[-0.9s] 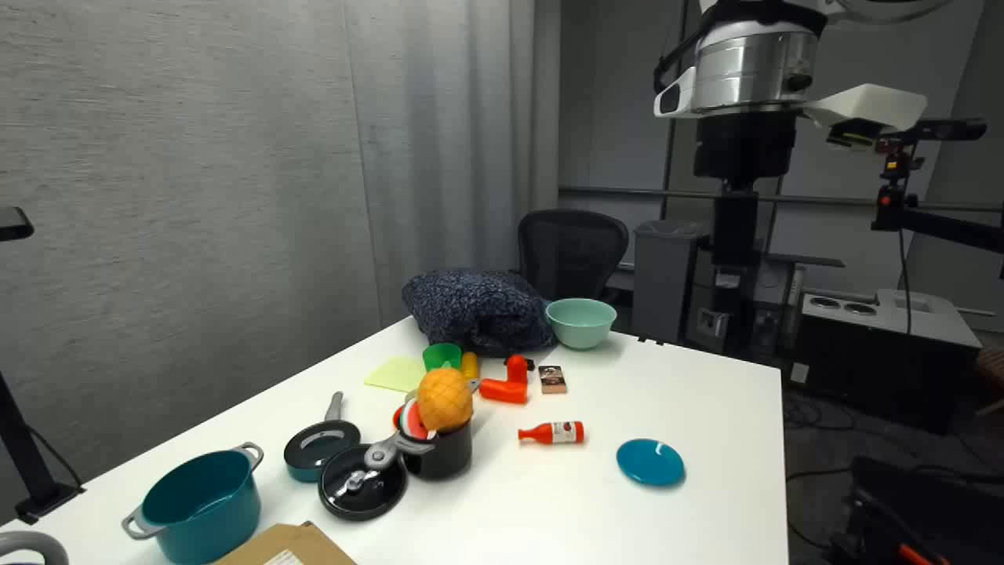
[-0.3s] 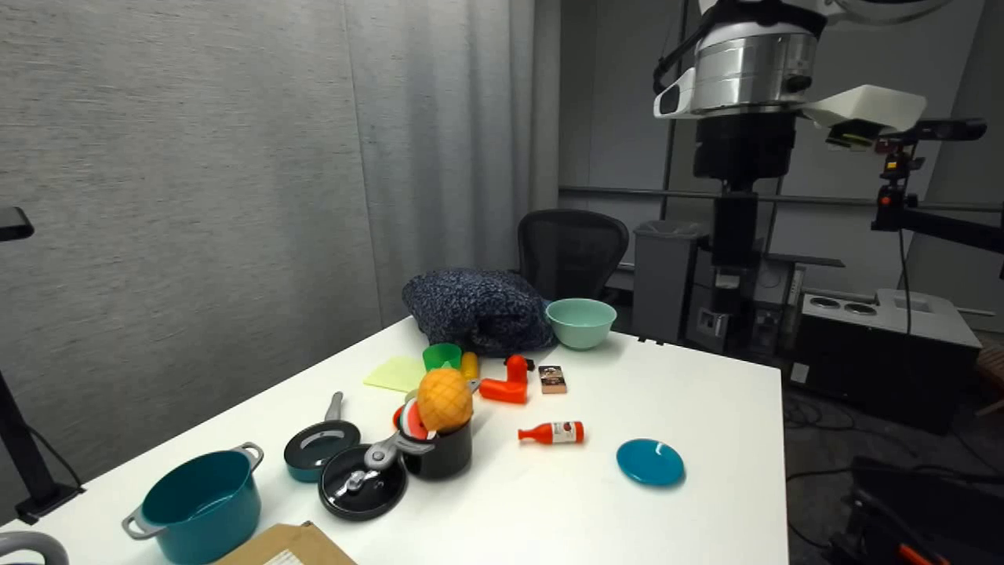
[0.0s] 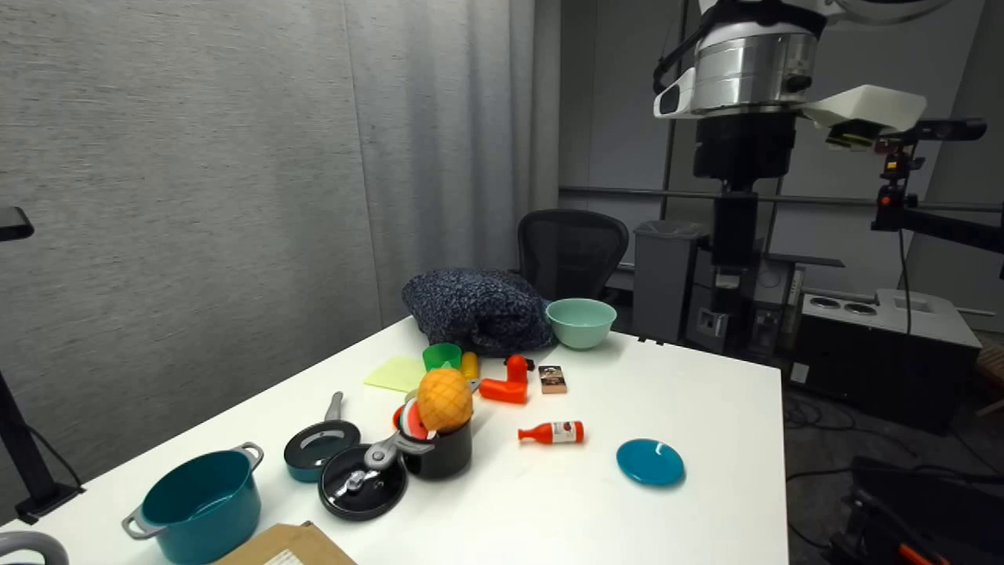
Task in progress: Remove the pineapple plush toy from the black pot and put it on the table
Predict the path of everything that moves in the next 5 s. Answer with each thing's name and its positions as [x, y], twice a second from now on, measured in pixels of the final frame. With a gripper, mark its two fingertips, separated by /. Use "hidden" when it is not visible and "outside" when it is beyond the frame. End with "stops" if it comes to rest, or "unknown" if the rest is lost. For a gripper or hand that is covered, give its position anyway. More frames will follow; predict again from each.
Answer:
gripper: [724, 283]/[723, 309] [675, 273]/[659, 300] [583, 265]/[553, 287] [585, 266]/[555, 289] [557, 275]/[514, 289] [513, 297]/[468, 312] [505, 304]/[459, 314] [465, 345]/[413, 351] [497, 328]/[451, 340] [482, 350]/[434, 361] [469, 367]/[422, 379]

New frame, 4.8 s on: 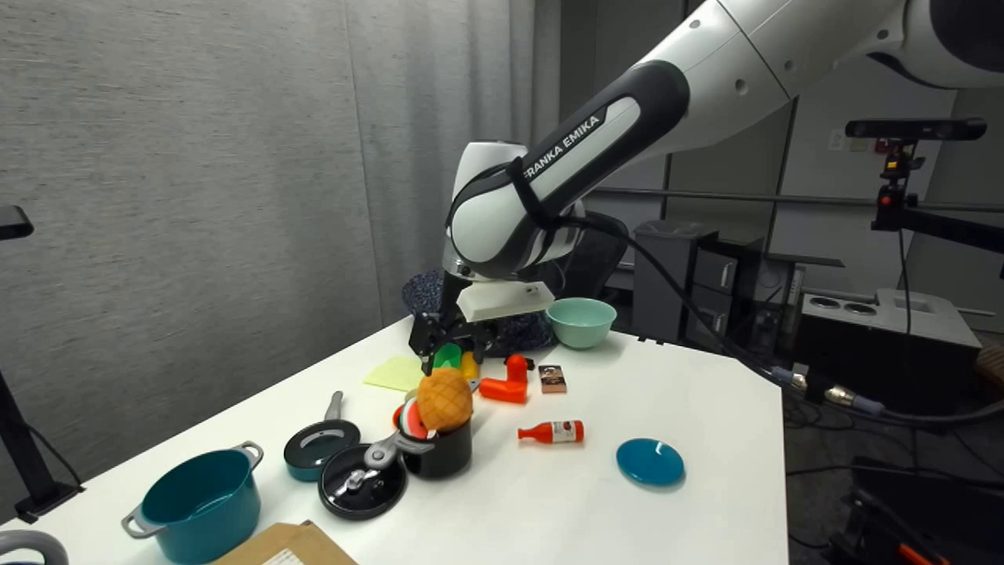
pineapple plush toy: [444, 397] [440, 400] [422, 392] [403, 384] [384, 375] [387, 393] [389, 411] [418, 507] [461, 563] [525, 563] [572, 563]
gripper: [476, 361]/[429, 373] [457, 382]/[410, 395] [473, 389]/[455, 397] [442, 368]/[437, 370] [399, 364]/[394, 367] [397, 350]/[393, 352] [403, 393]/[399, 397] outside outside outside outside

